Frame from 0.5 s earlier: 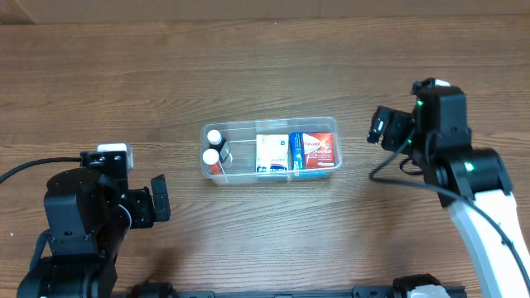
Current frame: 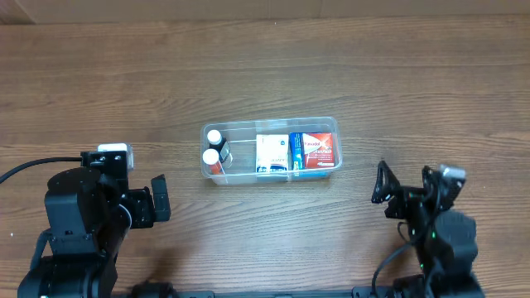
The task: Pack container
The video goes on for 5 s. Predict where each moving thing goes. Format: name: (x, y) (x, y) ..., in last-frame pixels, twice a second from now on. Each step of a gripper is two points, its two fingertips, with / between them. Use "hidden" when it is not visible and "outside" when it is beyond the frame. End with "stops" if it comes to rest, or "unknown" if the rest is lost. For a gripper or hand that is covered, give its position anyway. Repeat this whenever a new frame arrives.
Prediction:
robot's left gripper: (109, 181)/(163, 178) (109, 181)/(163, 178) (109, 181)/(163, 178) (109, 181)/(163, 178) (109, 181)/(163, 178) (110, 186)/(164, 184) (120, 203)/(170, 201) (120, 173)/(170, 172) (136, 166)/(184, 171) (144, 173)/(189, 178) (144, 173)/(189, 178)
robot's right gripper: (381, 165)/(422, 169) (362, 178)/(402, 171) (360, 180)/(403, 167) (366, 176)/(411, 167) stops

